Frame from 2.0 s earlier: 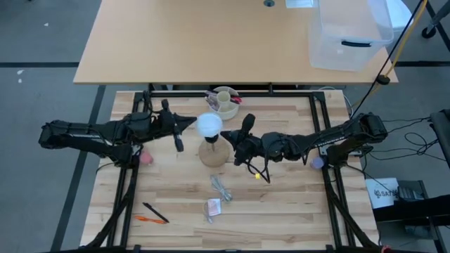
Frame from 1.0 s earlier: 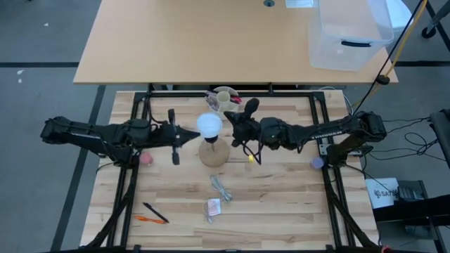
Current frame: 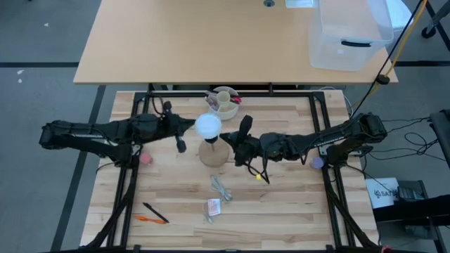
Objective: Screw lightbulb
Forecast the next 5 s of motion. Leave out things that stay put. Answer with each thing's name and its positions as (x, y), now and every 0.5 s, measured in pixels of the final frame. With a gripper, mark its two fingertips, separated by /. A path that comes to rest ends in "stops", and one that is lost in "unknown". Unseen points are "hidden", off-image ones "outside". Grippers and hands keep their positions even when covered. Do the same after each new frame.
robot's left gripper: (196, 120)/(196, 120) (191, 118)/(191, 118) (197, 135)/(197, 135) (196, 129)/(196, 129) (196, 118)/(196, 118) (196, 124)/(196, 124) (200, 134)/(200, 134) (199, 127)/(199, 127) (194, 115)/(194, 115) (195, 130)/(195, 130) (199, 133)/(199, 133)
robot's right gripper: (220, 134)/(220, 134) (223, 127)/(223, 127) (222, 114)/(222, 114) (221, 125)/(221, 125) (219, 140)/(219, 140) (221, 129)/(221, 129) (223, 115)/(223, 115) (222, 126)/(222, 126) (221, 138)/(221, 138) (224, 118)/(224, 118) (222, 119)/(222, 119)

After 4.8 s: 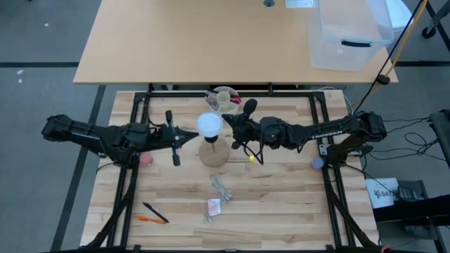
bundled power cord with tag: (217, 197) (217, 197) (217, 197) (217, 197) (217, 197) (214, 197) (213, 197) (210, 196) (206, 193) stops
robot's left gripper: (198, 134)/(198, 134) (196, 127)/(196, 127) (193, 119)/(193, 119) (196, 137)/(196, 137) (196, 129)/(196, 129) (193, 115)/(193, 115) (195, 132)/(195, 132) (197, 129)/(197, 129) (193, 117)/(193, 117) (195, 126)/(195, 127) (199, 126)/(199, 127)
robot's right gripper: (222, 116)/(222, 116) (221, 124)/(221, 124) (222, 135)/(222, 135) (224, 116)/(224, 116) (222, 122)/(222, 122) (221, 135)/(221, 135) (222, 124)/(222, 124) (221, 119)/(221, 119) (218, 134)/(218, 134) (221, 130)/(221, 130) (222, 111)/(222, 111)

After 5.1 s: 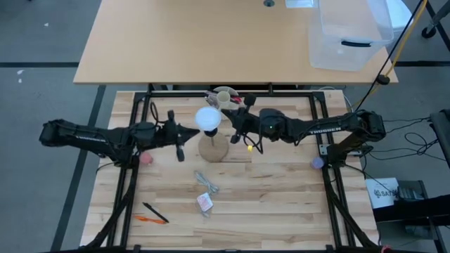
bundled power cord with tag: (206, 193) (206, 193) (197, 188) (188, 183) (188, 183) (188, 183) (187, 181) (182, 175) (179, 172) stops
robot's left gripper: (199, 129)/(199, 130) (195, 125)/(195, 126) (194, 117)/(194, 118) (191, 109)/(191, 110) (190, 113)/(190, 114) (195, 125)/(195, 126) (193, 118)/(194, 119) (191, 110)/(191, 111) (197, 128)/(198, 129) (199, 132)/(201, 138) (205, 127)/(209, 135)
robot's right gripper: (222, 110)/(222, 110) (220, 112)/(220, 112) (220, 117)/(220, 117) (218, 131)/(218, 131) (221, 141)/(221, 141) (221, 117)/(221, 117) (220, 111)/(220, 111) (218, 123)/(218, 123) (220, 128)/(221, 127) (214, 134)/(218, 122) (210, 128)/(215, 115)

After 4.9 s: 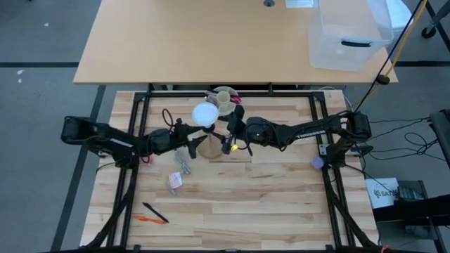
white lightbulb: (205, 115) (205, 115) (205, 114) (203, 110) (202, 110) (202, 111) (203, 115) (206, 125) (207, 126) (207, 124) (206, 119)
robot's left gripper: (204, 127)/(208, 135) (213, 128)/(217, 136) (217, 131)/(219, 134) (218, 131)/(218, 132) (218, 131)/(218, 132) (218, 132)/(219, 132) (220, 136)/(220, 137) (222, 144)/(222, 145) (222, 148)/(222, 149) (222, 144)/(222, 145) (220, 138)/(221, 139)
robot's right gripper: (210, 130)/(215, 117) (209, 127)/(214, 114) (209, 127)/(214, 114) (208, 126)/(213, 114) (202, 122)/(209, 111) (199, 120)/(203, 110) (202, 123)/(204, 114) (206, 131)/(206, 122) (207, 134)/(206, 123) (213, 141)/(215, 126) (217, 137)/(224, 124)

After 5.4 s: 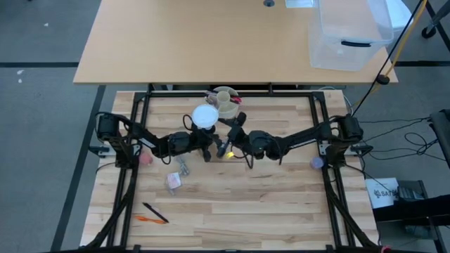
white lightbulb: (205, 117) (205, 117) (205, 117) (205, 122) (210, 130) (213, 136) (212, 139) (210, 136) (210, 132) (210, 129) (210, 127)
lamp with round wooden base: (212, 144) (212, 144) (212, 144) (211, 147) (213, 154) (214, 159) (214, 161) (214, 159) (214, 156) (214, 154) (213, 153)
robot's left gripper: (219, 135)/(220, 136) (219, 135)/(220, 136) (220, 136)/(220, 137) (221, 141)/(222, 142) (222, 150)/(222, 151) (221, 159)/(221, 160) (221, 158)/(221, 159) (221, 156)/(221, 157) (222, 153)/(222, 154) (222, 145)/(222, 146) (221, 142)/(221, 143)
robot's right gripper: (208, 131)/(216, 118) (203, 126)/(210, 115) (202, 125)/(206, 116) (203, 131)/(205, 122) (209, 137)/(208, 128) (213, 147)/(209, 139) (212, 150)/(208, 138) (213, 149)/(208, 135) (222, 142)/(218, 128) (220, 143)/(221, 128) (210, 143)/(217, 130)

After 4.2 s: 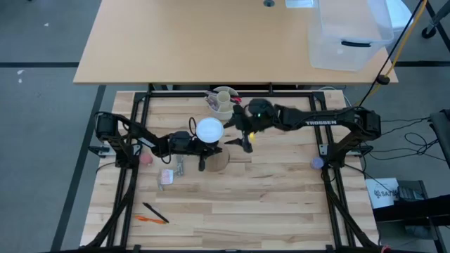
robot's left gripper: (222, 149)/(222, 150) (221, 144)/(222, 145) (221, 142)/(221, 143) (221, 142)/(221, 143) (221, 143)/(222, 144) (222, 149)/(222, 150) (221, 157)/(221, 158) stops
robot's right gripper: (224, 143)/(221, 129) (217, 142)/(221, 128) (208, 137)/(218, 125) (206, 132)/(216, 120) (205, 132)/(211, 123) (204, 137)/(208, 128) (202, 142)/(204, 133) (207, 146)/(206, 137) (212, 146)/(208, 137) (210, 147)/(206, 136) (211, 151)/(207, 135)

